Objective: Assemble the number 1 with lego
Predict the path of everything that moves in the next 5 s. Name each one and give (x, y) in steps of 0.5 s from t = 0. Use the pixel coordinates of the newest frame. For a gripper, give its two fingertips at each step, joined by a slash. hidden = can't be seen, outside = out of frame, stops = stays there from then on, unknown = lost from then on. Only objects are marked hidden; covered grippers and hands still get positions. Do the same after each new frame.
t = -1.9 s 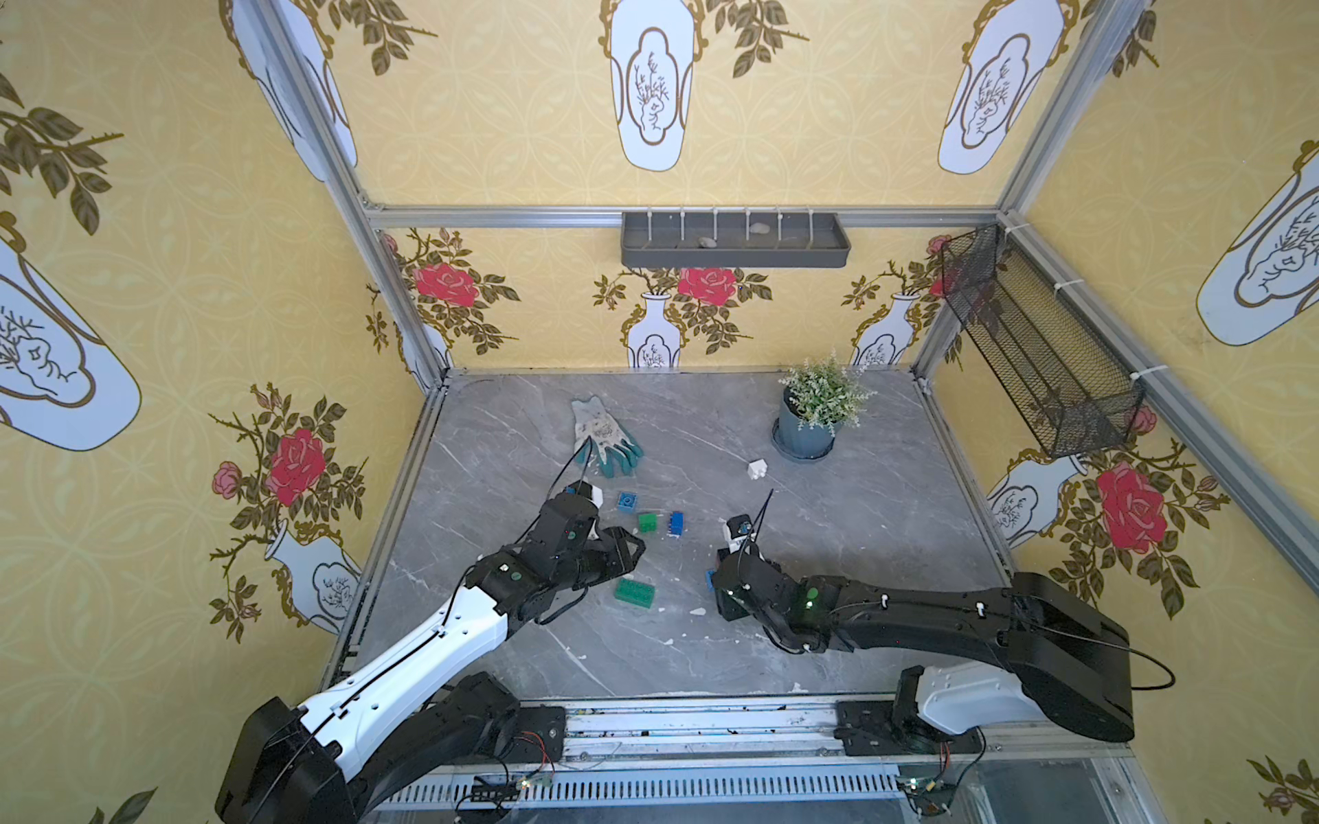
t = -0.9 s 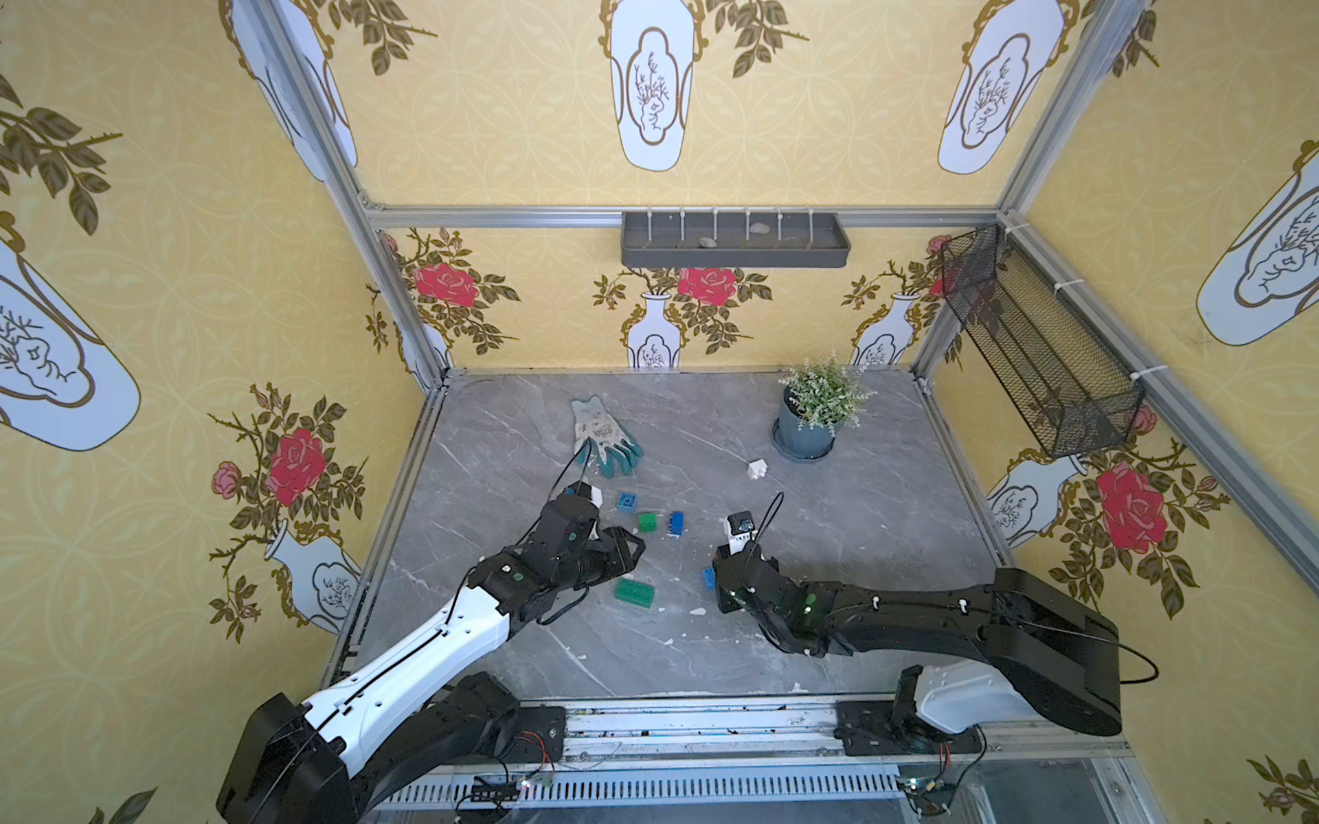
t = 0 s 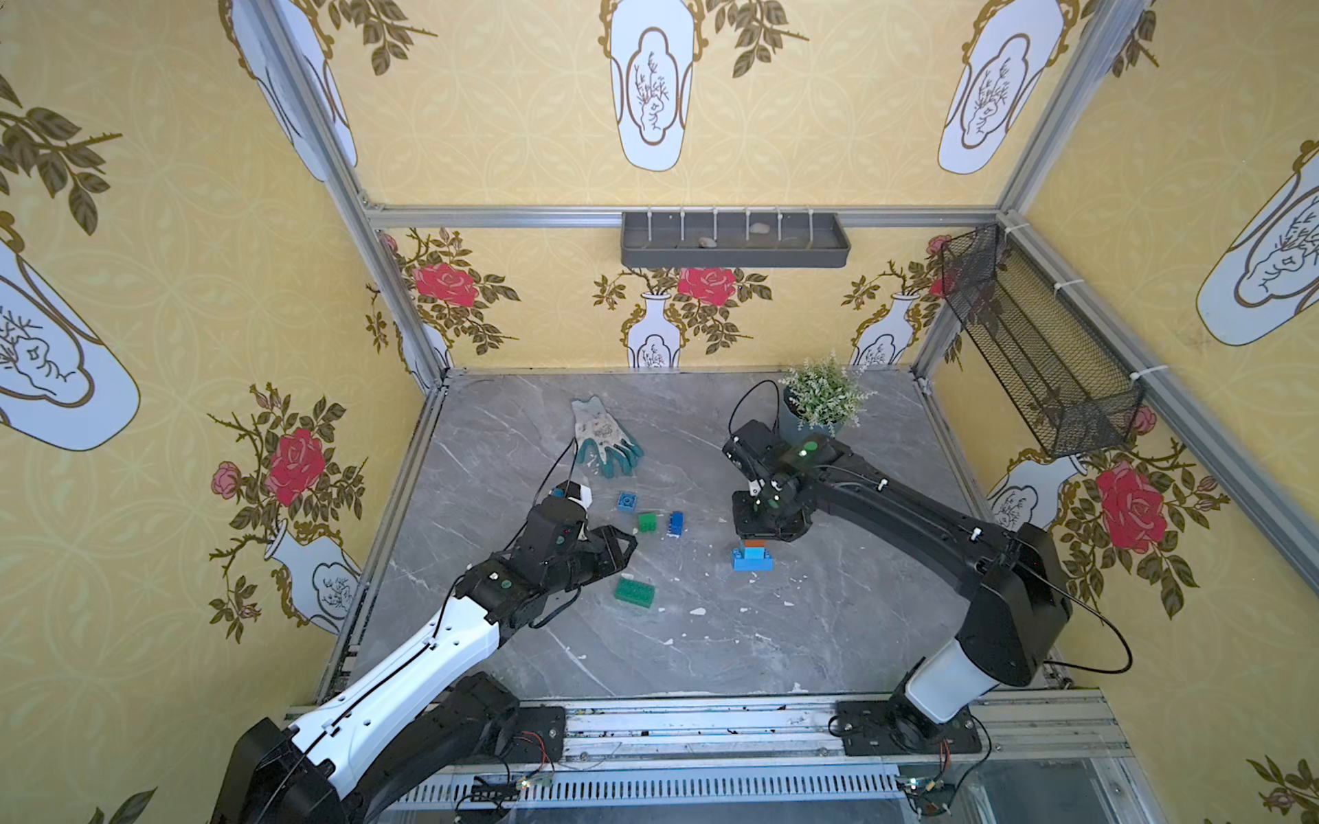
blue, orange, red and black lego stack: (754, 548) (770, 551) (769, 563) (767, 575) stops
robot's left gripper: (619, 549)/(636, 541) (614, 552)/(630, 545) (617, 552)/(634, 544) (617, 554)/(633, 546) (615, 555)/(632, 547) (606, 558)/(629, 549) (622, 570)/(648, 559) (626, 588)/(651, 576) (642, 585)/(666, 574) (608, 551)/(634, 539) (581, 556)/(605, 541)
robot's right gripper: (742, 534)/(760, 533) (761, 546)/(780, 547) (756, 559)/(773, 559) (750, 572)/(774, 570) (738, 554)/(776, 554) (750, 532)/(788, 536) (757, 515)/(793, 518) (759, 515)/(795, 518) (757, 513)/(792, 514) (698, 547)/(719, 518) (658, 601)/(661, 560)

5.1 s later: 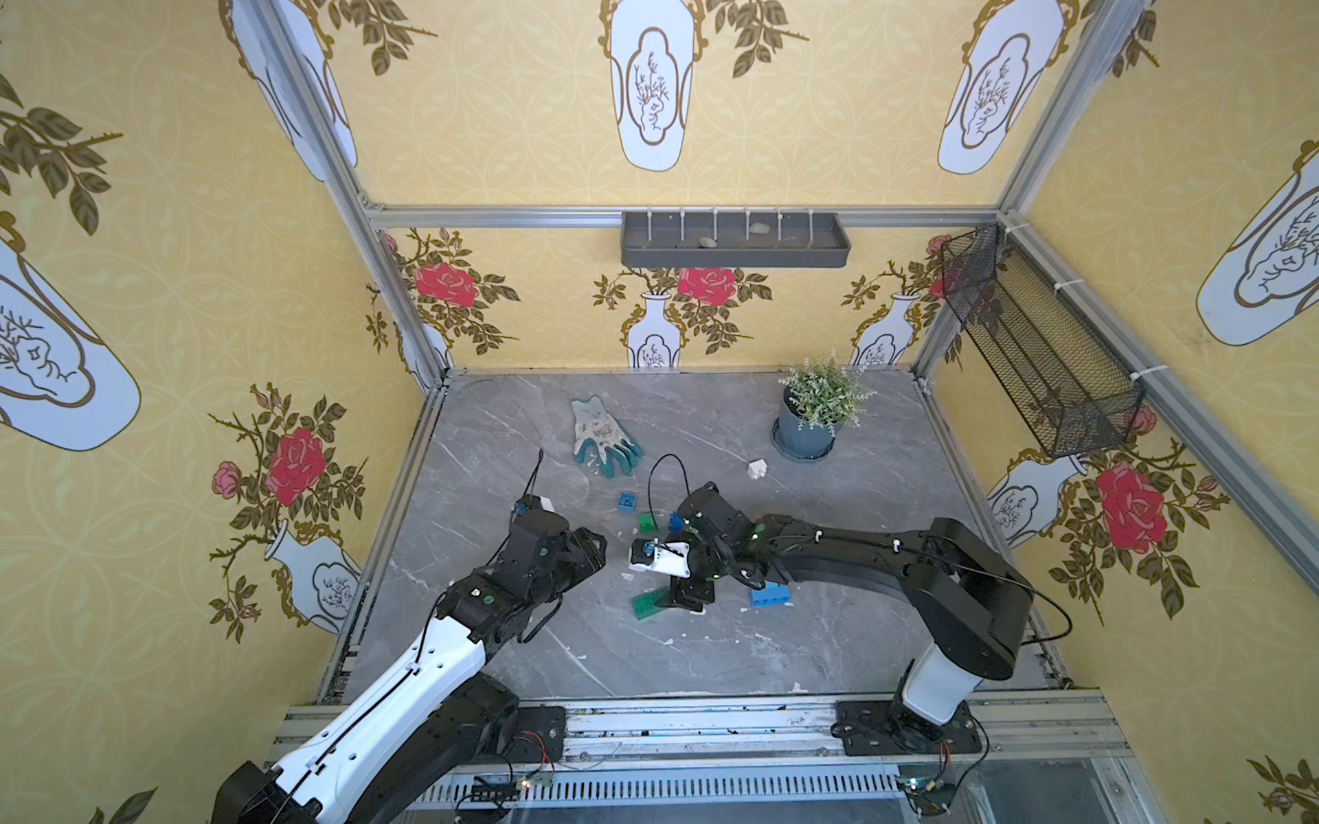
robot's left gripper: (580, 556)/(604, 541) (561, 560)/(585, 542) (557, 562)/(581, 543) (560, 565)/(584, 546) (561, 564)/(585, 544) (589, 543)/(615, 528) (618, 524)/(651, 512) (631, 520)/(662, 512) stops
robot's right gripper: (657, 605)/(658, 563) (652, 615)/(648, 585) (654, 612)/(652, 597) (670, 618)/(669, 601) (664, 606)/(668, 567) (703, 523)/(731, 500) (731, 495)/(768, 486) (747, 502)/(785, 496) stops

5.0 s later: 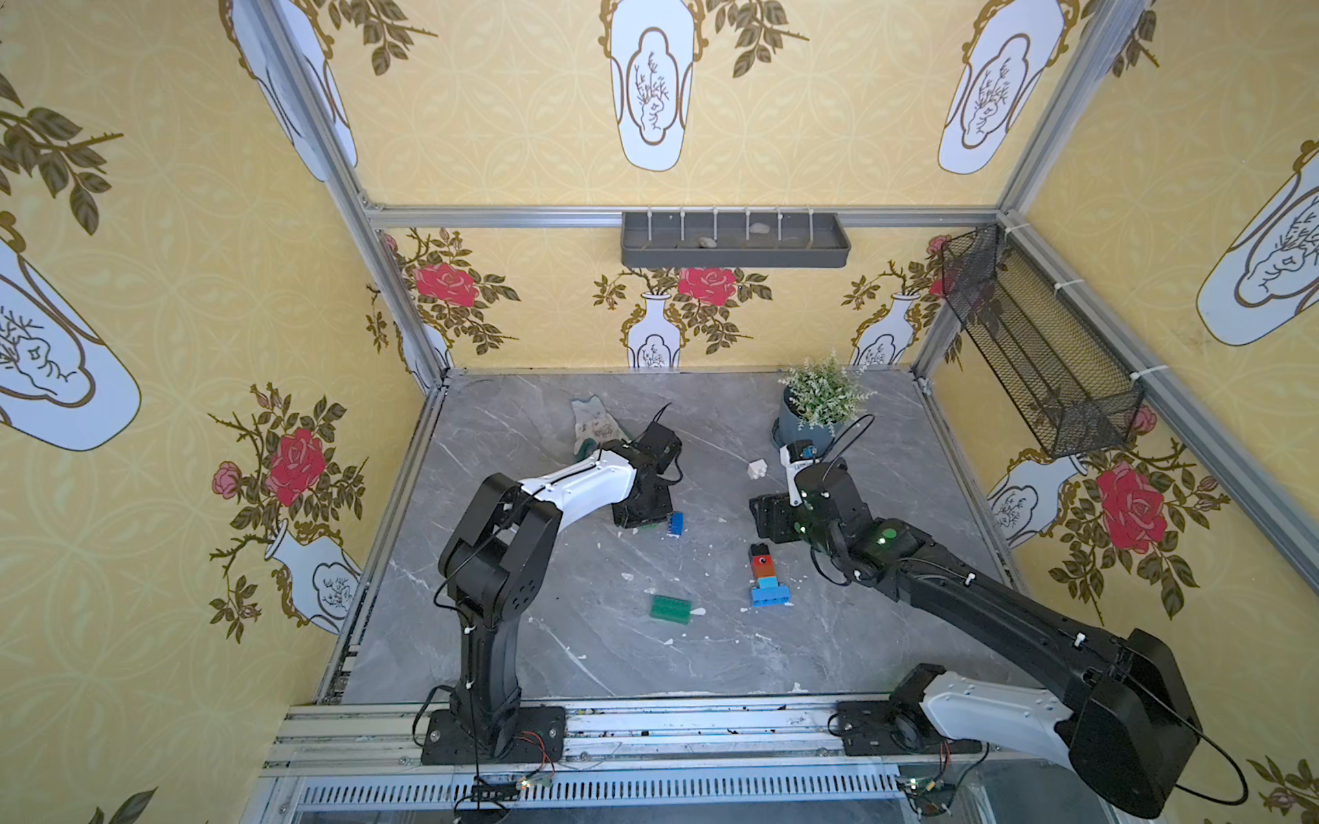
small green lego brick: (645, 517) (647, 498) (650, 493) (654, 494) (655, 493) (662, 488) (672, 480) hidden hidden hidden hidden
robot's left gripper: (640, 520)/(656, 516) (641, 495)/(655, 486) (652, 497)/(660, 483) (659, 494)/(664, 479) (660, 491)/(663, 476) (657, 493)/(660, 475) (624, 522)/(629, 484) (575, 548)/(591, 515) (572, 581)/(587, 548) (569, 596)/(583, 561) (571, 596)/(583, 562)
robot's right gripper: (751, 502)/(790, 498) (738, 493)/(772, 487) (672, 499)/(700, 483) (648, 495)/(674, 486) (647, 486)/(664, 483) (644, 486)/(657, 483) (662, 484)/(675, 481) (652, 555)/(662, 541) (660, 614)/(667, 597) (671, 615)/(677, 597) (674, 614)/(679, 597)

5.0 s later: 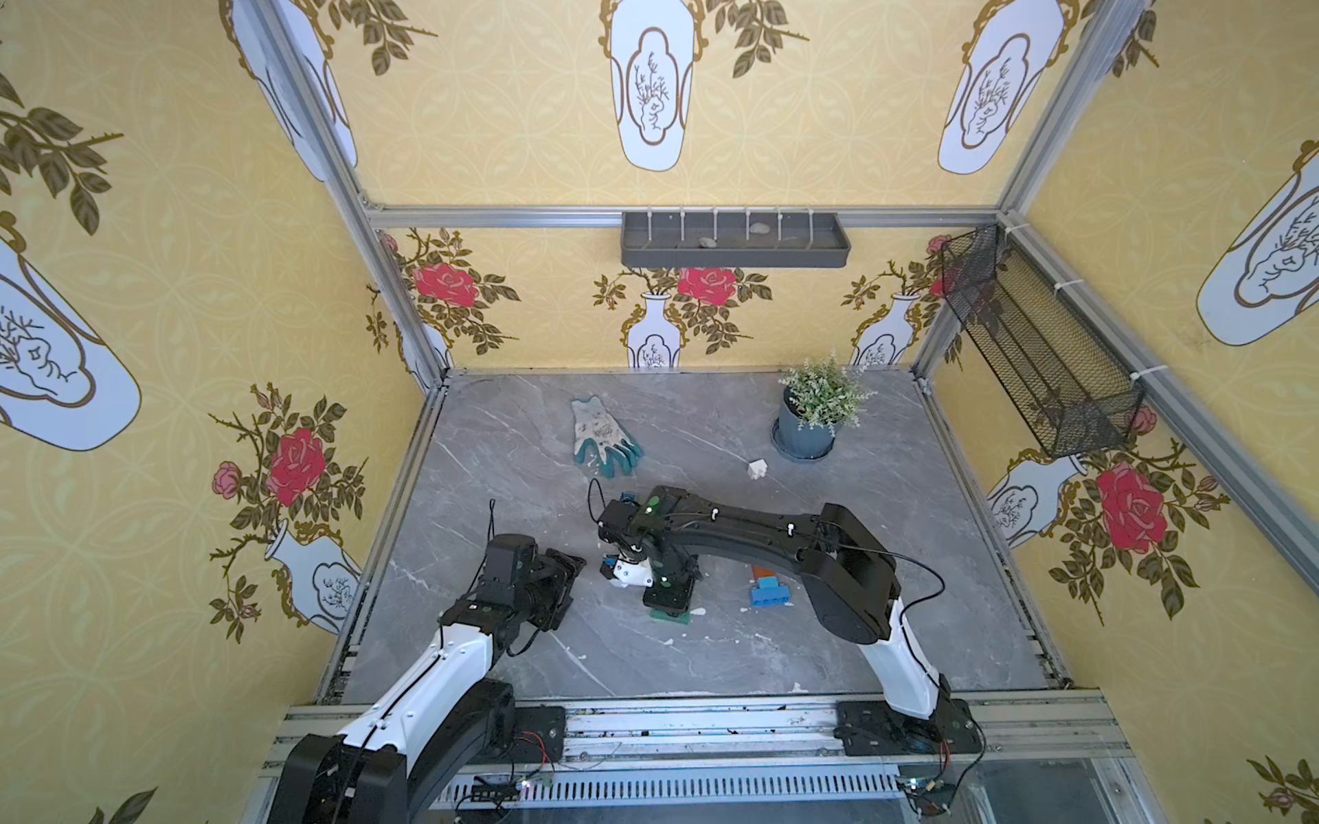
small green lego brick: hidden hidden hidden hidden (692, 616) hidden hidden (686, 600) (682, 585) stops
robot's left gripper: (571, 596)/(583, 562) (572, 595)/(583, 561) (572, 595)/(583, 561) (572, 594)/(583, 560) (571, 589)/(584, 556) (574, 578)/(590, 547) (574, 578)/(591, 546) (573, 575)/(589, 544) (577, 572)/(594, 543) (610, 579)/(631, 557) (649, 588)/(668, 574)
robot's right gripper: (674, 614)/(679, 597) (674, 617)/(679, 600) (678, 621)/(683, 604) (692, 634)/(699, 617) (654, 624)/(677, 576) (672, 644)/(698, 604) (691, 634)/(703, 613) (694, 621)/(699, 604) (691, 607)/(689, 574) (685, 567)/(709, 548) (676, 566)/(700, 566)

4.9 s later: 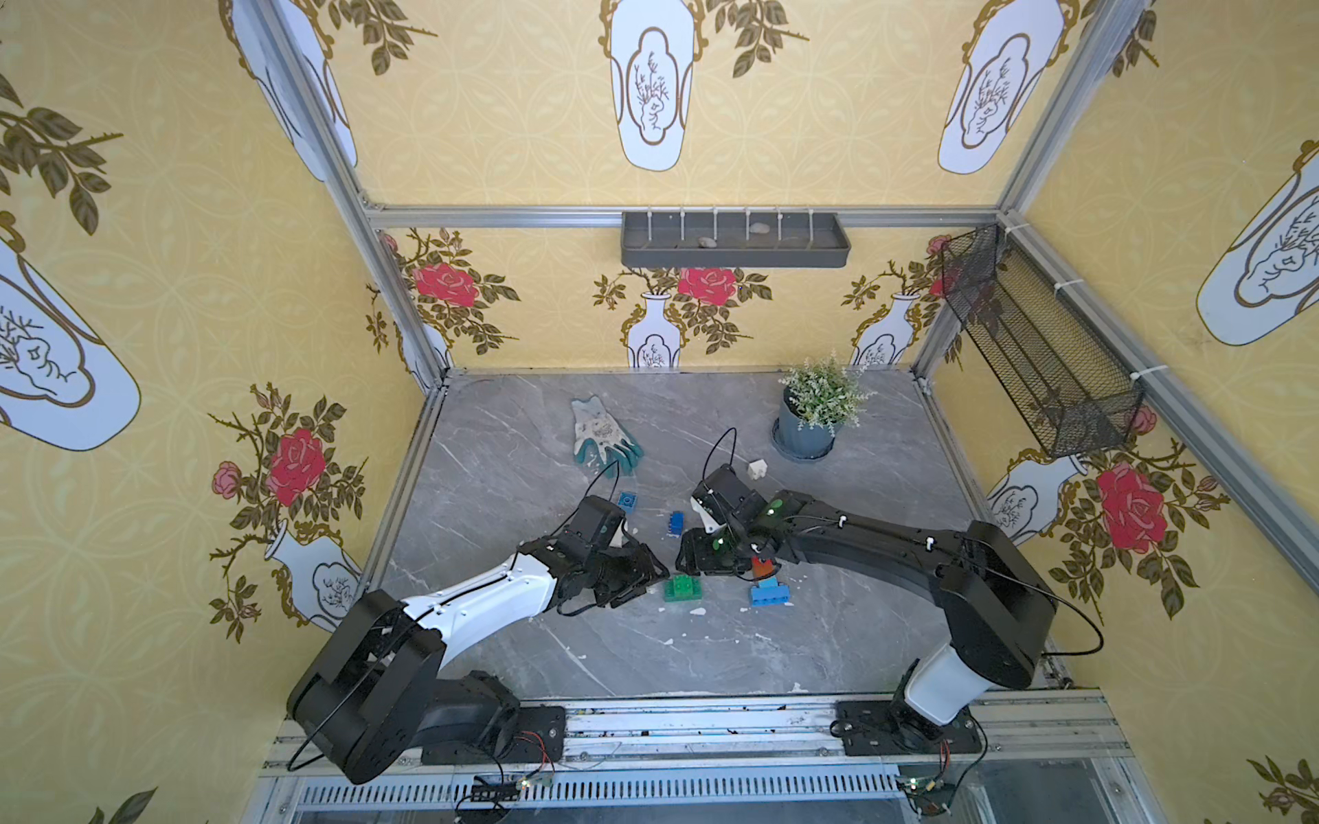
robot's left gripper: (647, 588)/(667, 574) (657, 591)/(674, 580) (660, 593)/(676, 583) (663, 592)/(678, 583) (658, 584)/(674, 575) (624, 534)/(646, 524) (594, 538)/(616, 524) (590, 538)/(612, 523) (588, 538)/(609, 523) (587, 539)/(608, 522) (609, 544)/(634, 529)
robot's right gripper: (677, 566)/(703, 566) (680, 573)/(698, 574) (684, 583)/(699, 584) (687, 589)/(698, 589) (682, 555)/(709, 557) (701, 527)/(722, 508) (692, 538)/(699, 508) (680, 538)/(683, 512) (677, 537)/(679, 517) (675, 535)/(676, 521) (669, 528)/(670, 511)

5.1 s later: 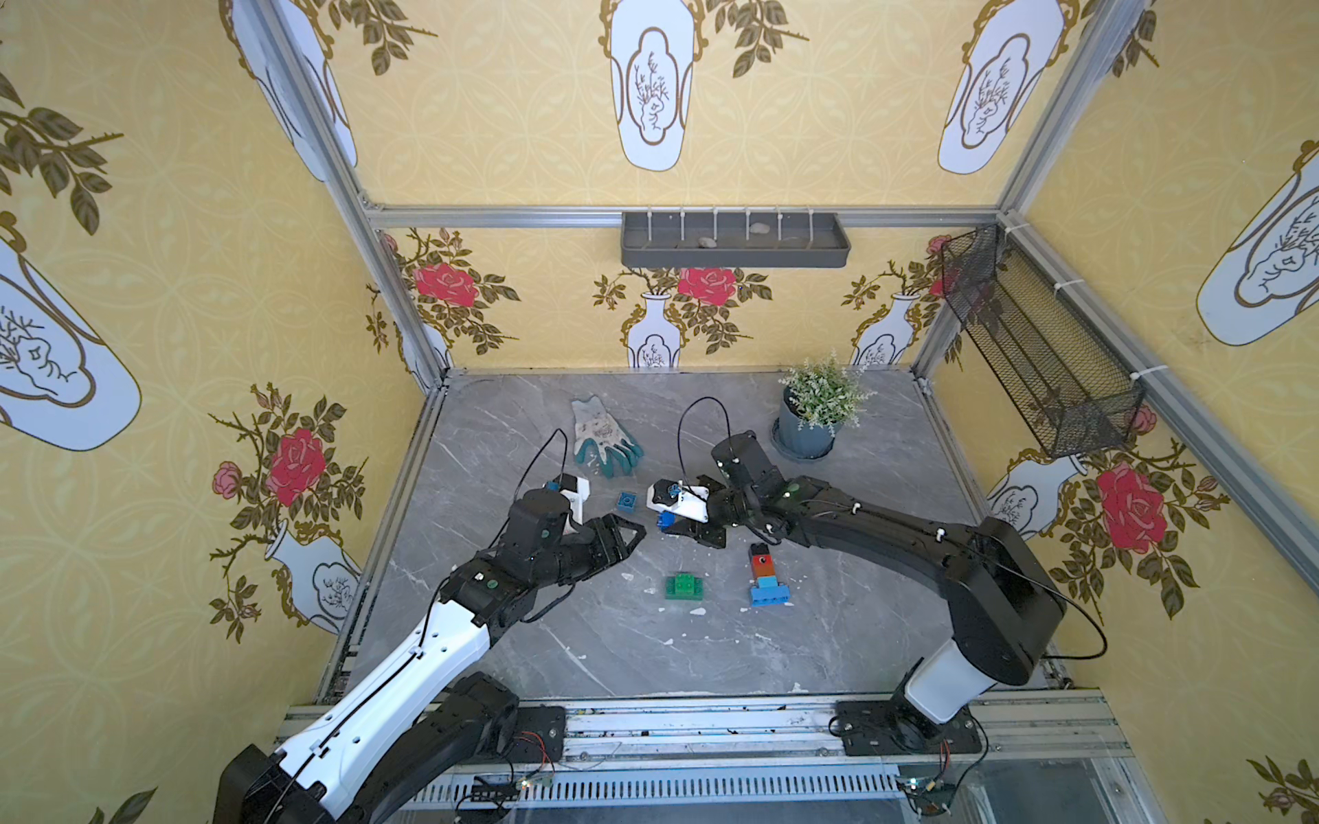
robot's left gripper: (620, 544)/(644, 531) (648, 538)/(665, 529) (655, 534)/(670, 526) (660, 532)/(667, 527) (653, 514)/(664, 517) (680, 572)/(685, 588) (683, 578)/(683, 595) (689, 568)/(688, 585) stops
robot's right gripper: (665, 529)/(666, 512) (659, 535)/(662, 516) (658, 544)/(659, 525) (657, 552)/(660, 522) (717, 525)/(733, 498) (749, 510)/(773, 492) (759, 508)/(786, 493) (806, 492)/(834, 492) (801, 497)/(830, 497) stops

